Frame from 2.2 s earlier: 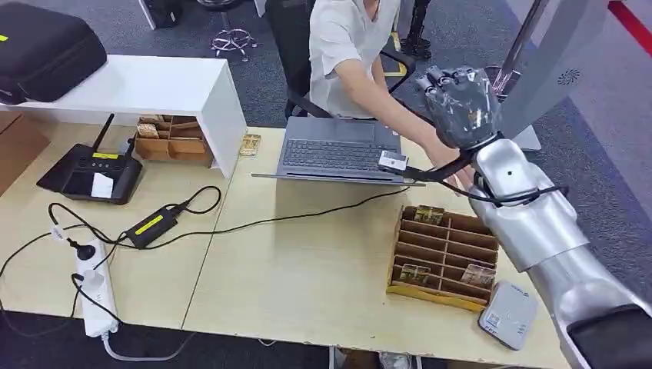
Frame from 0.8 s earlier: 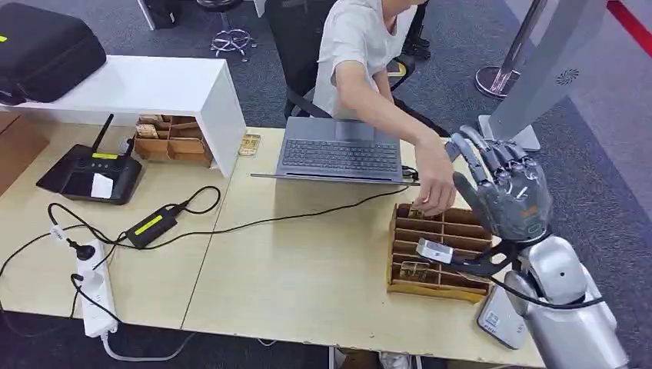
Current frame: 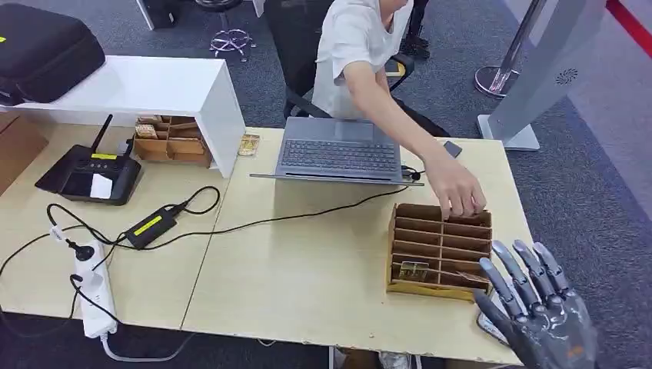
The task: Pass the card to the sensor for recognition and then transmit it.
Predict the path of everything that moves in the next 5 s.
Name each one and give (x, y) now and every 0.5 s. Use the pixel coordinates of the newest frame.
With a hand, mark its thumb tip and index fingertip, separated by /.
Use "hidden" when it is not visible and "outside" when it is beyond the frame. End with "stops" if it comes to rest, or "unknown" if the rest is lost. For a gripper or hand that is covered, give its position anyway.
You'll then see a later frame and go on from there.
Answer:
wooden slotted card organizer: (439, 252) (439, 252) (439, 252) (439, 252) (439, 252) (439, 252) (439, 252) (439, 252) (439, 252) (442, 260) (444, 265)
gold printed card: (465, 217) (468, 223) (468, 224) (469, 224) (470, 224) (470, 224) (470, 224) (470, 224) (470, 224) (478, 238) (483, 247)
robot hand: (476, 295)/(483, 261) (483, 323)/(476, 264) (474, 310)/(459, 253) (466, 297)/(443, 241) (459, 295)/(432, 241) (461, 299)/(435, 244) (466, 300)/(441, 245) (470, 300)/(447, 245) (469, 294)/(450, 256) (465, 288)/(456, 271) (464, 287)/(458, 276)
human hand on the left: (446, 217)/(457, 216) (444, 224)/(456, 230) (423, 178)/(434, 190) (402, 133)/(412, 149) (394, 114)/(403, 131) stops

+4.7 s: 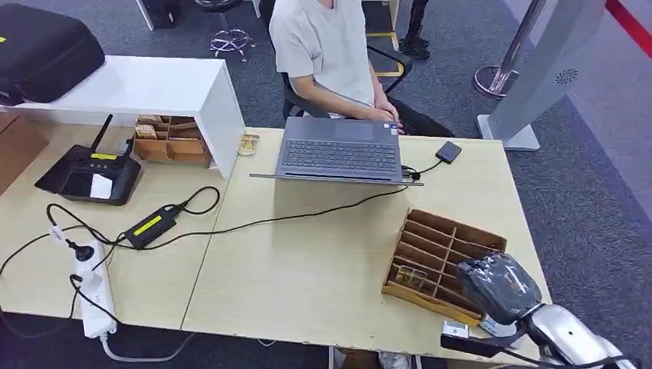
gold printed card: (250, 145) (250, 145) (250, 145) (250, 145) (250, 145) (250, 145) (252, 133) (254, 120) (333, 133) (412, 146) (474, 156)
robot hand: (465, 287)/(459, 276) (464, 286)/(457, 275) (458, 282)/(452, 271) (446, 245)/(439, 234) (434, 208)/(427, 197) (422, 170)/(414, 160) (429, 194)/(421, 183) (436, 218)/(429, 206) (442, 220)/(428, 193) (448, 222)/(427, 180) (457, 226)/(433, 171)
human hand on the left: (393, 117)/(401, 133) (393, 117)/(401, 133) (393, 117)/(401, 133) (386, 117)/(393, 130) (378, 116)/(384, 128) (371, 115)/(375, 125) stops
human hand on the right: (387, 109)/(398, 122) (387, 109)/(398, 122) (387, 109)/(398, 122) (364, 105)/(370, 118) (341, 101)/(341, 113) (318, 97)/(313, 108) (289, 101)/(283, 112) (261, 106)/(253, 116) (341, 120)/(332, 130) (421, 134)/(412, 143) (470, 118)/(463, 123)

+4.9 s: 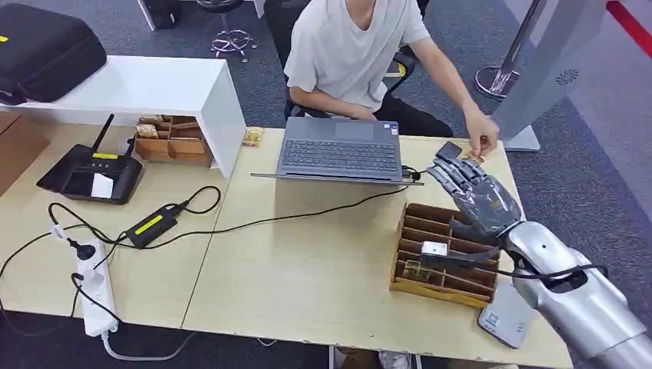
robot hand: (452, 223)/(427, 169) (476, 235)/(456, 180) (476, 231)/(463, 193) (476, 227)/(469, 205) (477, 224)/(474, 216) (477, 223)/(473, 215) (474, 222)/(469, 211) (469, 229)/(455, 198) (465, 239)/(442, 183) (465, 241)/(443, 185) (473, 240)/(453, 185)
human hand on the right: (485, 146)/(476, 154) (409, 7)/(413, 0) (405, 9)/(407, 1) (402, 11)/(401, 1) (399, 12)/(396, 2) (397, 13)/(394, 2) (397, 14)/(394, 3) (397, 15)/(394, 4) (397, 15)/(394, 6) (417, 59)/(415, 56) (446, 123)/(446, 132)

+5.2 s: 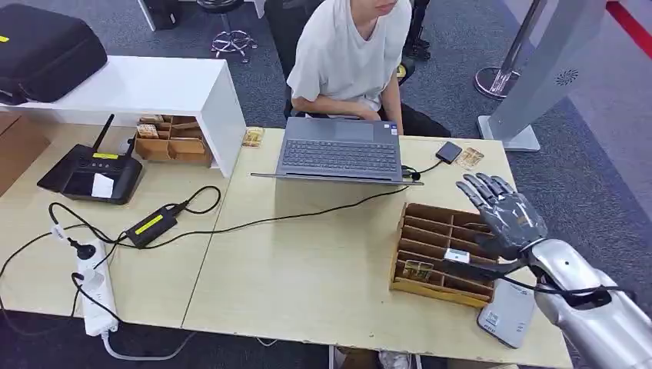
robot hand: (476, 239)/(457, 183) (475, 229)/(461, 191) (475, 222)/(472, 212) (474, 223)/(470, 213) (473, 223)/(469, 213) (464, 228)/(454, 188) (464, 230)/(450, 176) (469, 228)/(456, 174) (471, 228)/(459, 175) (476, 230)/(463, 176) (484, 230)/(471, 176)
human hand on the right: outside outside outside outside outside (457, 160)/(480, 171) (458, 174)/(472, 189) (462, 194)/(479, 202) (463, 156)/(474, 169) (467, 112)/(466, 126) outside

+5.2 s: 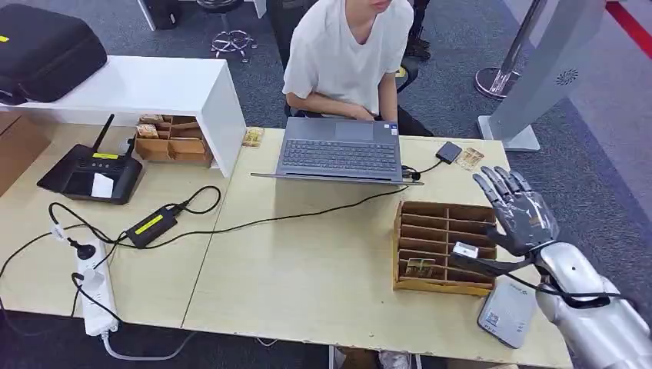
robot hand: (487, 230)/(475, 176) (495, 243)/(485, 188) (503, 251)/(493, 195) (505, 242)/(489, 186) (500, 234)/(481, 178) (494, 241)/(473, 184) (492, 244)/(471, 189) (493, 244)/(472, 190) (498, 246)/(477, 191) (500, 240)/(486, 199) (501, 228)/(497, 212)

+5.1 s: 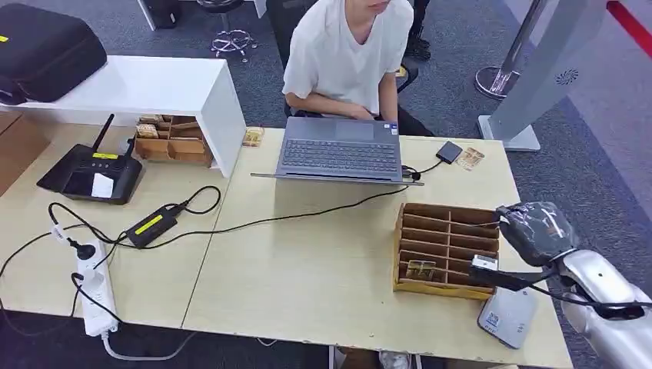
gold printed card: (487, 225) (488, 225) (478, 220) (462, 189) (445, 149) (429, 102) (414, 95) (348, 114) (283, 133) (255, 139) (254, 138)
robot hand: (501, 225)/(499, 214) (502, 225)/(499, 216) (494, 215)/(489, 207) (477, 190)/(471, 181) (458, 154)/(452, 144) (443, 98)/(439, 87) (455, 93)/(449, 78) (514, 116)/(508, 91) (572, 139)/(567, 104) outside outside
human hand on the right: outside outside outside outside (421, 125)/(424, 141) (397, 119)/(409, 128) (395, 90)/(404, 97) (341, 95)/(343, 105) (286, 100)/(281, 113) (259, 117)/(252, 129) (253, 133)/(248, 143)

